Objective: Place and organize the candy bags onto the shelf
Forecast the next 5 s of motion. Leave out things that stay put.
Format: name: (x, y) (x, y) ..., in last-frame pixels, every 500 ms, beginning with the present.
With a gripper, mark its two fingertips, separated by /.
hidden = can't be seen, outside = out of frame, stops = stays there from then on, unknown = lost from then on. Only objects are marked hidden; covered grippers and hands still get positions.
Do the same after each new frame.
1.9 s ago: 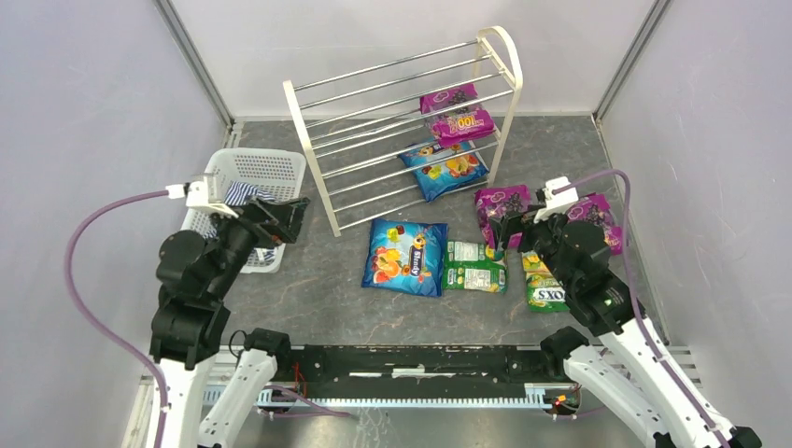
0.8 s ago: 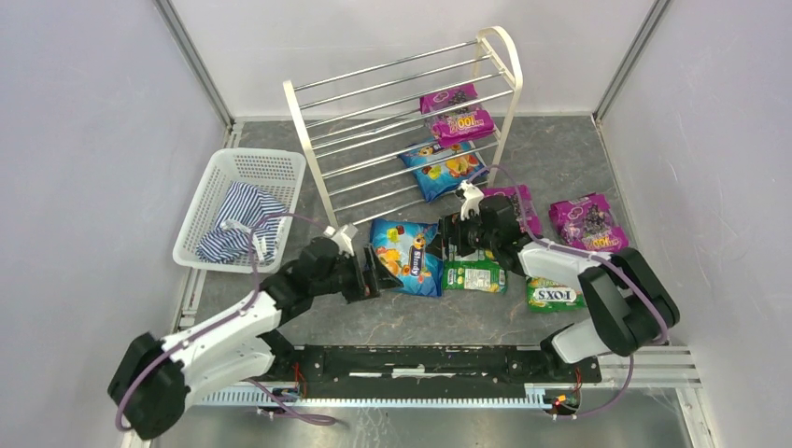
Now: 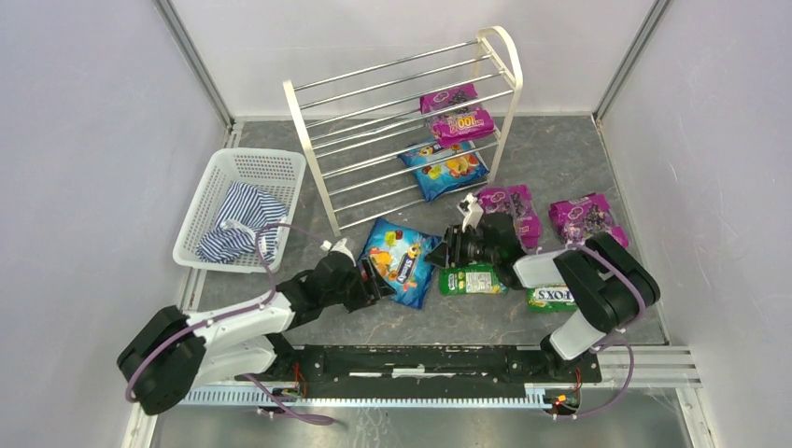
blue candy bag: (398, 262) (395, 267) (394, 267) (394, 268) (394, 270) (397, 271) (401, 271) (402, 271) (404, 273) stops
robot's left gripper: (375, 299)/(394, 291) (365, 297)/(386, 285) (367, 303)/(390, 291) (377, 298)/(397, 287) (370, 299)/(393, 288) (397, 278)/(425, 283) (403, 280)/(421, 288) (414, 284)/(414, 284) (415, 283)/(415, 283) (421, 285)/(421, 285) (408, 283)/(435, 295)
robot's right gripper: (424, 258)/(434, 256) (422, 271)/(435, 265) (421, 254)/(440, 246) (423, 260)/(429, 258) (424, 256)/(424, 256) (427, 258)/(427, 258) (430, 257)/(430, 257) (425, 258)/(436, 259) (422, 261)/(442, 267) (411, 266)/(428, 276) (415, 269)/(426, 275)

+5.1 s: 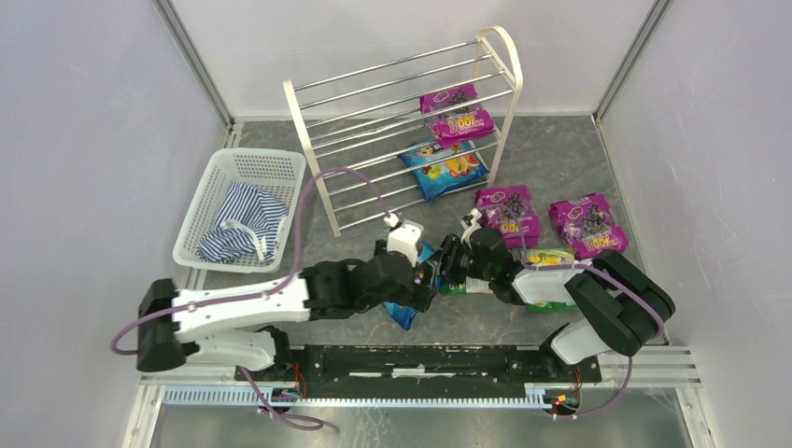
blue candy bag: (407, 278) (406, 276) (407, 272) (399, 247) (392, 227) (389, 207) (385, 187) (379, 178) (377, 180) stops
robot's left gripper: (403, 275)/(435, 289) (390, 199)/(430, 219) (354, 168)/(398, 188) (319, 167)/(366, 183) (318, 167)/(365, 183) (317, 167)/(364, 183) (326, 168)/(373, 186) (332, 169)/(379, 187) (332, 169)/(379, 187) (336, 170)/(382, 188) (340, 171)/(386, 190)
robot's right gripper: (417, 268)/(426, 273) (425, 265)/(429, 266) (425, 262)/(429, 262) (407, 236)/(410, 237) (399, 214)/(400, 215) (397, 187)/(398, 189) (393, 176)/(394, 179) (388, 165)/(389, 167) (389, 174)/(390, 177) (395, 179)/(404, 189) (404, 193)/(410, 198)

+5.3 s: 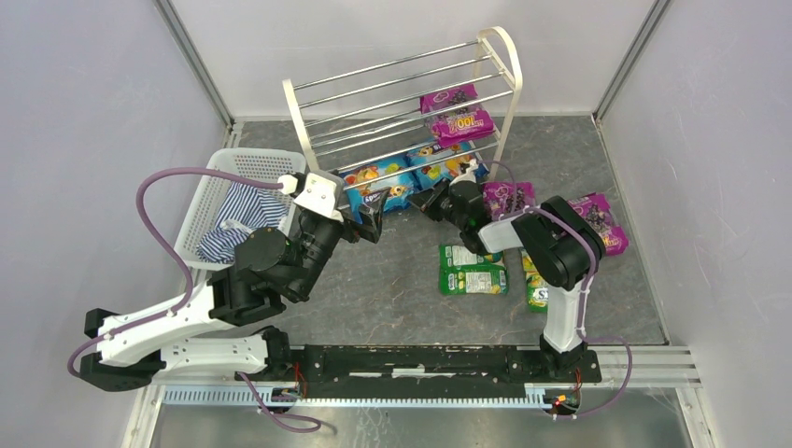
purple candy bag: (510, 212) (510, 212) (510, 212) (510, 212) (510, 212) (510, 212) (506, 214) (479, 228) (433, 255) (415, 266) (403, 272)
green candy bag: (473, 269) (473, 269) (473, 269) (473, 269) (473, 269) (473, 269) (473, 269) (471, 276) (468, 288) stops
robot's left gripper: (340, 171)/(386, 190) (340, 171)/(386, 190) (342, 171)/(388, 191) (348, 173)/(393, 193) (363, 179)/(407, 201) (377, 185)/(419, 209) (408, 212)/(445, 235) (405, 271)/(437, 282) (402, 291)/(431, 296) (400, 297)/(422, 299) (397, 300)/(408, 300)
robot's right gripper: (411, 196)/(411, 196) (416, 198)/(421, 201) (464, 243)/(492, 243) (508, 234)/(535, 246) (511, 227)/(526, 250) (519, 207)/(545, 219) (517, 217)/(528, 221) (498, 228)/(500, 228) (445, 256)/(447, 256) (423, 272)/(424, 272) (417, 273)/(419, 273)

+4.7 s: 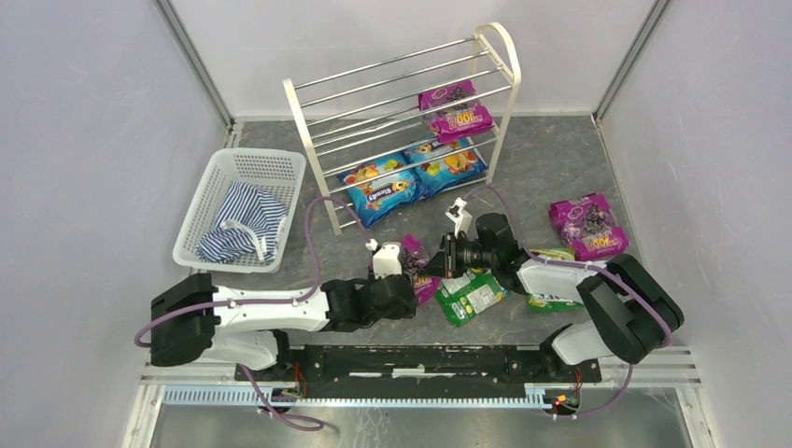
purple candy bag: (406, 271) (401, 273) (400, 275) (404, 275) (408, 278) (411, 280) (412, 280) (409, 263) (402, 225) (395, 186) (386, 162)
robot's left gripper: (398, 299)/(416, 300) (399, 297)/(399, 297) (391, 284)/(391, 284) (404, 288)/(404, 288) (413, 295)/(413, 295) (416, 300)/(416, 300) (399, 291)/(427, 292) (383, 200)/(423, 211) (361, 162)/(406, 177) (312, 163)/(358, 172) (314, 165)/(360, 176)
robot's right gripper: (419, 272)/(421, 272) (415, 271)/(420, 270) (416, 259)/(433, 262) (407, 272)/(425, 283) (409, 269)/(425, 276) (415, 273)/(426, 276) (418, 274)/(424, 277) (421, 269)/(426, 269) (421, 241)/(426, 240) (404, 182)/(408, 180) (392, 157)/(395, 157)

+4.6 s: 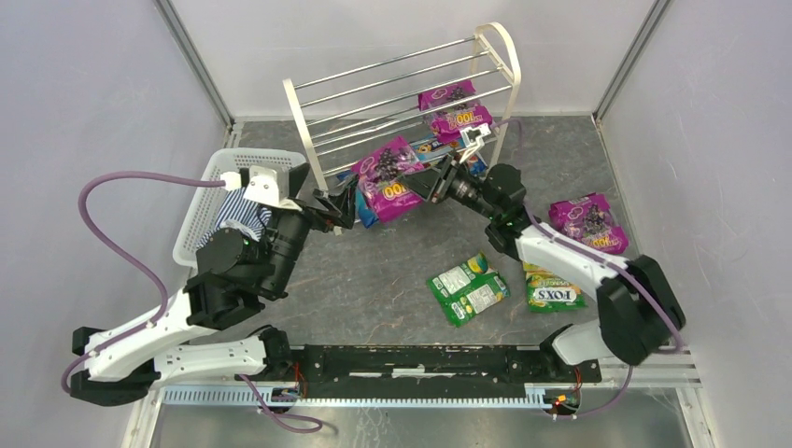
purple candy bag: (391, 179) (384, 158) (378, 140) (379, 140) (385, 145) (385, 146) (384, 144) (387, 140) (396, 131) (396, 123) (399, 126)
robot's left gripper: (313, 164)/(359, 174) (314, 165)/(360, 176) (319, 166)/(365, 177) (324, 168)/(370, 179) (330, 169)/(376, 181) (336, 170)/(381, 183) stops
robot's right gripper: (400, 176)/(403, 175) (391, 151)/(395, 151) (383, 138)/(387, 138) (383, 138)/(393, 139) (388, 157)/(410, 160) (389, 187)/(407, 197) (380, 169)/(389, 181) (384, 157)/(387, 162) (399, 147)/(399, 147) (398, 137)/(398, 137) (402, 146)/(402, 146)

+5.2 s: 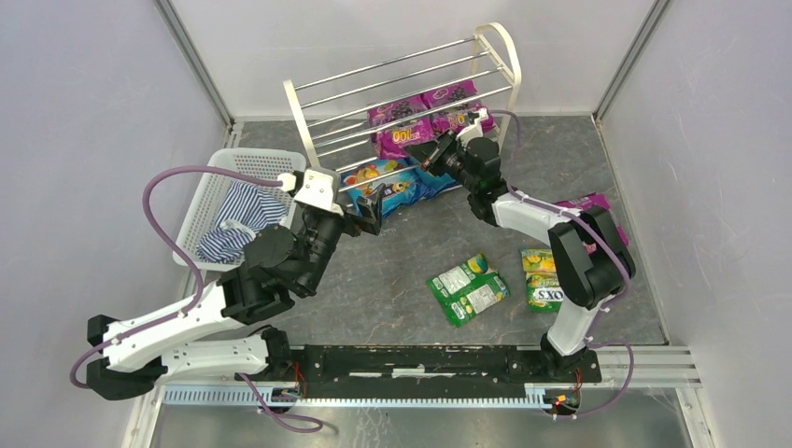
purple candy bag: (589, 228) (589, 228) (589, 228) (589, 228) (589, 228) (589, 228) (585, 225) (539, 222) (463, 237) (408, 259) (394, 271)
robot's left gripper: (338, 170)/(383, 184) (340, 170)/(385, 184) (340, 170)/(386, 184) (340, 170)/(386, 185) (342, 172)/(387, 187) (342, 172)/(387, 187) (346, 173)/(390, 189) (352, 175)/(396, 191) (364, 177)/(406, 191) (352, 262)/(378, 262) (375, 292)/(406, 291)
robot's right gripper: (406, 149)/(406, 149) (412, 151)/(412, 151) (416, 159)/(426, 164) (465, 238)/(495, 234) (528, 219)/(558, 231) (586, 242)/(602, 269) (577, 241)/(583, 252) (537, 236)/(537, 236) (469, 252)/(469, 252) (415, 277)/(415, 277) (421, 257)/(438, 253)

